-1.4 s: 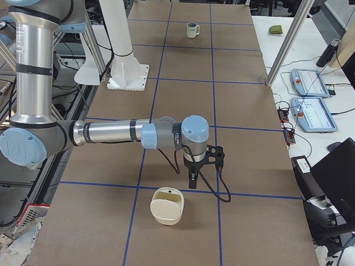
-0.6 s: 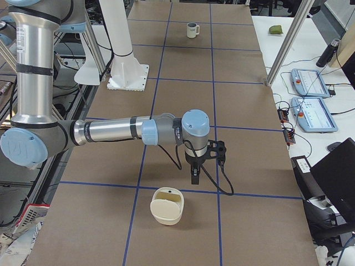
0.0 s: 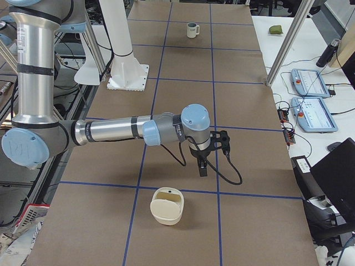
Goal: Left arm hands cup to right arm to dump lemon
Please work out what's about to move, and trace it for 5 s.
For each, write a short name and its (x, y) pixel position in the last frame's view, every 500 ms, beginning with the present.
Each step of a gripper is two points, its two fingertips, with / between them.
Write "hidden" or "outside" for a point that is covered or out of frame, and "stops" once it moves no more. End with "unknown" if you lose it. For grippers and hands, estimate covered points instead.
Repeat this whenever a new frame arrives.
white mug: (192, 30) (192, 30) (192, 30) (192, 30) (192, 30) (192, 30) (191, 30) (191, 28) (199, 25) (209, 27) (213, 31)
robot's left gripper: outside outside outside/(204, 0) (203, 11)/(201, 14) (197, 21)/(195, 25) (192, 24)/(190, 27) (191, 26)/(190, 26) (189, 25)/(189, 25) (198, 20)/(198, 20) (209, 21)/(210, 21) (212, 28)/(213, 28)
robot's right gripper: (202, 154)/(204, 173) (202, 153)/(205, 172) (203, 148)/(207, 167) (204, 135)/(208, 151) (205, 130)/(210, 146) (205, 130)/(210, 146) (205, 130)/(210, 146) (206, 129)/(211, 144) (218, 115)/(227, 128) (223, 91)/(235, 101) (217, 64)/(228, 71)

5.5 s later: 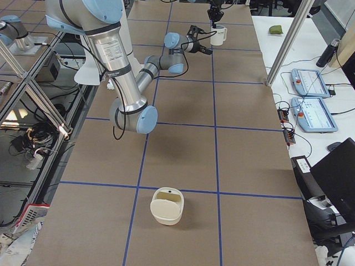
white mug: (218, 35) (214, 39) (210, 41) (208, 42) (205, 43) (203, 43) (203, 43) (202, 43) (202, 44) (202, 46) (202, 49)
robot's left gripper: (213, 30)/(214, 30) (210, 33)/(211, 33) (206, 36)/(206, 36) (202, 38)/(202, 38) (200, 38)/(200, 38) (199, 38)/(199, 38) (198, 38)/(198, 38) (197, 38)/(197, 38) (197, 37)/(197, 38) (197, 34)/(202, 36) (203, 26)/(209, 28)

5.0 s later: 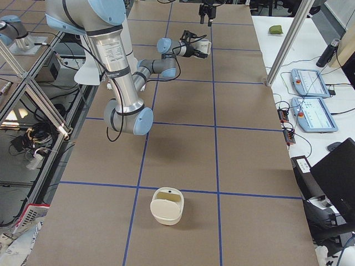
white mug: (202, 48) (202, 58) (202, 68) (200, 81) (192, 112) (184, 142) (176, 165) (172, 172) (172, 167) (171, 164) (169, 166)
yellow-green lemon: hidden hidden hidden hidden hidden hidden (175, 165) (171, 175) hidden hidden hidden
robot's left gripper: (202, 26)/(209, 28) (207, 19)/(209, 22) (209, 9)/(207, 15) stops
robot's right gripper: (198, 52)/(207, 56) (202, 59)/(210, 64) (203, 67)/(210, 75) (195, 81)/(200, 92) (188, 110)/(191, 125) (182, 139)/(183, 156) (180, 155)/(177, 171) (176, 160)/(172, 173) (178, 156)/(174, 163) (177, 154)/(173, 158) (174, 158)/(171, 158)

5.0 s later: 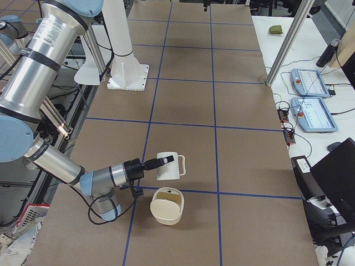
white mug: (169, 166) (167, 167) (166, 168) (167, 164) (168, 160) (173, 154) (181, 146) (199, 132) (220, 114) (230, 96) (233, 80)
robot's left gripper: (208, 8)/(205, 13) (208, 8)/(205, 13) (208, 8)/(205, 13) (208, 8)/(205, 13) (209, 8)/(205, 13) (208, 9)/(205, 14) (208, 9)/(205, 14) (208, 9)/(205, 14) (208, 9)/(206, 14) (212, 11)/(212, 15) (214, 20)/(216, 24)
robot's right gripper: (174, 158)/(171, 158) (173, 161)/(169, 156) (172, 162)/(168, 156) (171, 163)/(167, 157) (169, 154)/(165, 157) (178, 134)/(174, 149) (179, 132)/(178, 152) (194, 131)/(199, 150) (216, 111)/(224, 127) (228, 95)/(236, 108) (226, 81)/(233, 89)

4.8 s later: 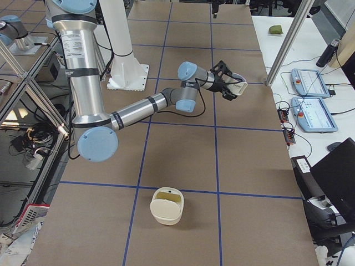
white mug: (236, 84) (227, 72) (218, 59) (216, 55) stops
robot's left gripper: (213, 16)/(215, 20) (214, 27)/(216, 31) (219, 31)/(222, 35) (219, 37)/(223, 41) (216, 42)/(219, 45) (213, 46)/(215, 48) stops
robot's right gripper: (229, 86)/(236, 97) (218, 71)/(224, 77) (215, 64)/(219, 68) (214, 59)/(218, 64) stops

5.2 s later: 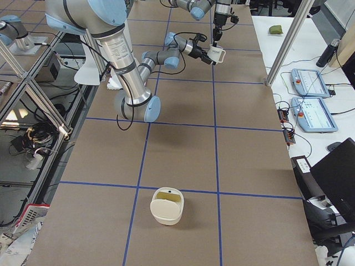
white mug: (215, 54) (215, 54) (215, 54) (218, 52) (225, 45) (231, 39) (231, 34) (221, 31) (208, 28) (202, 28) (201, 30)
robot's left gripper: (214, 49)/(214, 49) (214, 49)/(214, 49) (214, 49)/(214, 49) (216, 47)/(216, 47) (224, 40)/(224, 40) (231, 33)/(231, 33) (232, 28)/(232, 28) (219, 25)/(218, 25) (204, 22)/(204, 23) (202, 23)/(202, 23) (202, 26)/(201, 26)
robot's right gripper: (212, 58)/(216, 64) (211, 59)/(215, 64) (208, 60)/(212, 65) (206, 59)/(210, 64) (206, 58)/(210, 63) (212, 63)/(216, 70) (221, 80)/(225, 88) (227, 90)/(233, 100) (232, 101)/(239, 113) (233, 110)/(239, 123) (232, 118)/(239, 132)

